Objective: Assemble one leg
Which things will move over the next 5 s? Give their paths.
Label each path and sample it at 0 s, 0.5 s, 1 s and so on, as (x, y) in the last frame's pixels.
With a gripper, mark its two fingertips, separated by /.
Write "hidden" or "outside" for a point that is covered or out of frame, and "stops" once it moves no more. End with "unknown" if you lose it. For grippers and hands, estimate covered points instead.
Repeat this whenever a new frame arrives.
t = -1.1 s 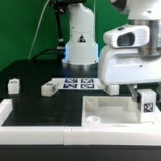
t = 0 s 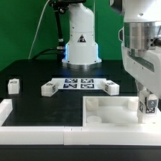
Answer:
gripper: (144, 100)/(150, 105) (137, 98)/(159, 107) (133, 101)/outside (137, 103)/(156, 102) (140, 102)/(154, 103) (141, 101)/(152, 105) (145, 100)/(150, 106) (140, 98)/(157, 108) (132, 101)/outside (131, 103)/outside (140, 102)/(154, 102)

